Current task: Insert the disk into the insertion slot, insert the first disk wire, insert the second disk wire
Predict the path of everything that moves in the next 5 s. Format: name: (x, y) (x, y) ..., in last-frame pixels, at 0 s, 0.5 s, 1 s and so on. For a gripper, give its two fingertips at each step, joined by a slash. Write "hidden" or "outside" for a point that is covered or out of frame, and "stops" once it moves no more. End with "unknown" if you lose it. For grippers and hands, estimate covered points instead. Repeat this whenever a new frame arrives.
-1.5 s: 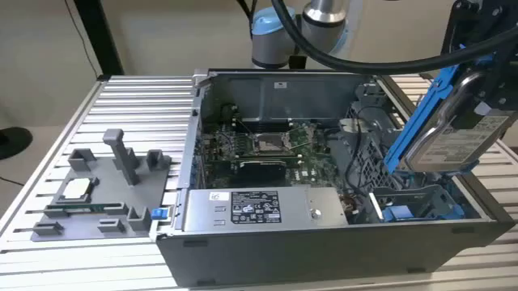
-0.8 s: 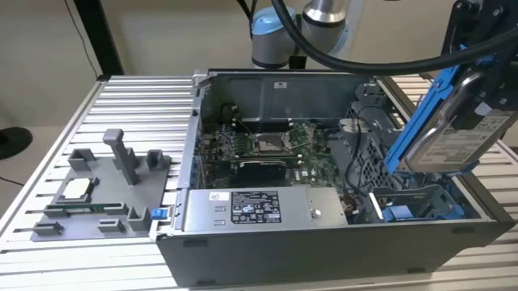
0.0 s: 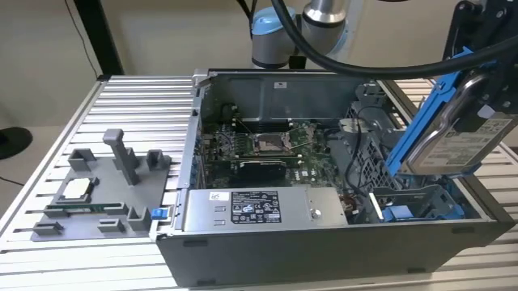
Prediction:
hard disk in blue caddy: (467, 119) (470, 122) (473, 126) (476, 129) (478, 132) (477, 135) (475, 138) stops
gripper: (452, 120)/(452, 120) (455, 123)/(455, 123) (458, 126)/(458, 126) (462, 130)/(462, 130) (463, 133)/(463, 133) (461, 137)/(461, 137) (460, 139)/(460, 139) stops

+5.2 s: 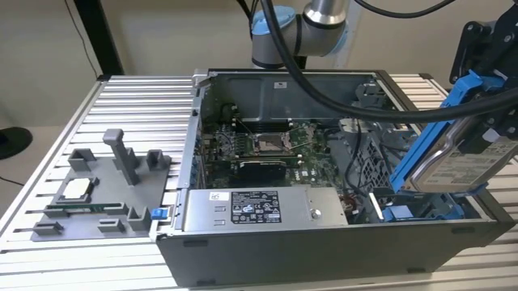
hard disk in blue caddy: (474, 139) (473, 139) (472, 140) (472, 141) (471, 142) (471, 143) (469, 144) (467, 146) (466, 148) stops
gripper: (458, 140)/(458, 140) (458, 140)/(458, 140) (457, 141)/(457, 141) (456, 142)/(456, 142) (456, 142)/(456, 142) (455, 143)/(455, 143) (454, 145)/(454, 145) (455, 147)/(455, 147) (451, 148)/(451, 148) stops

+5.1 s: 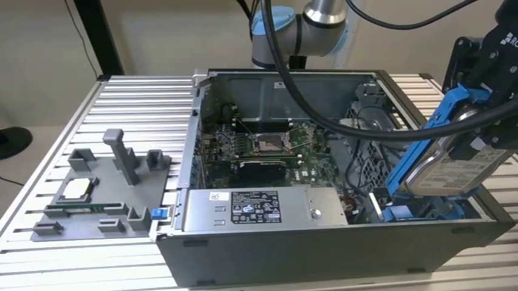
hard disk in blue caddy: (463, 146) (461, 146) (458, 145) (456, 147) (453, 148) (452, 149) (451, 150) (451, 150) stops
gripper: (449, 147)/(449, 147) (448, 147)/(448, 147) (445, 146)/(445, 146) (442, 146)/(442, 146) (441, 148)/(441, 148) (440, 150)/(440, 150) stops

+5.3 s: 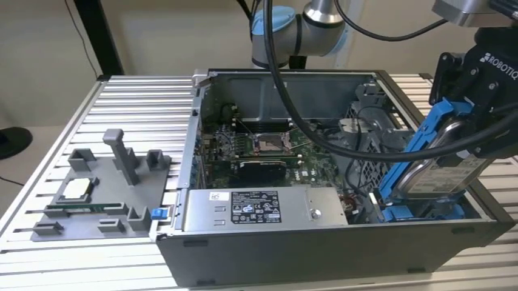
hard disk in blue caddy: (448, 154) (446, 156) (445, 157) (443, 159) (442, 160) (442, 161) (442, 162) (438, 163) (436, 166) (433, 170) (431, 172)
gripper: (437, 154)/(437, 154) (436, 156)/(436, 156) (434, 158)/(434, 158) (433, 159)/(433, 159) (433, 160)/(433, 160) (433, 161)/(433, 161) (433, 161)/(433, 161) (430, 161)/(430, 161) (429, 163)/(429, 163) (426, 167)/(426, 167) (423, 172)/(423, 172)

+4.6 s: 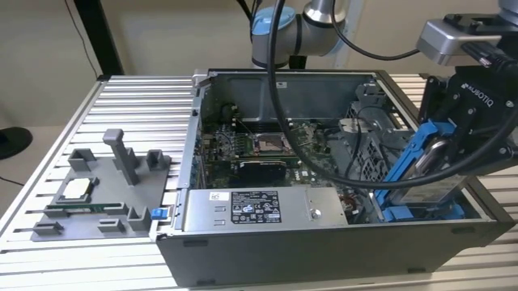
hard disk in blue caddy: (432, 171) (431, 173) (429, 175) (427, 177) (418, 191) (408, 204) (400, 215) stops
gripper: (426, 168)/(426, 168) (423, 172)/(423, 172) (421, 175)/(421, 175) (421, 175)/(421, 175) (410, 146)/(445, 196) (410, 146)/(445, 196) (411, 144)/(446, 195) (411, 144)/(447, 194) (411, 143)/(447, 194) (410, 141)/(445, 190) (412, 137)/(447, 187)

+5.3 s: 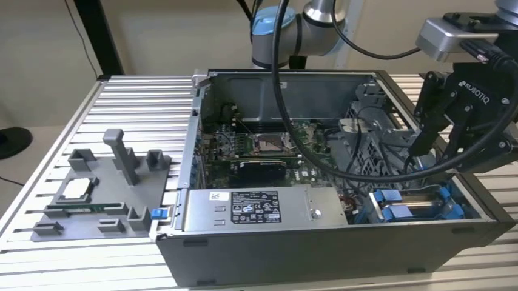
gripper: (412, 135)/(448, 183) (415, 130)/(451, 179) (417, 126)/(454, 174) (417, 125)/(454, 174) (417, 125)/(455, 173) (421, 124)/(459, 172) (425, 123)/(464, 171) (428, 123)/(468, 170) (431, 122)/(470, 169) stops

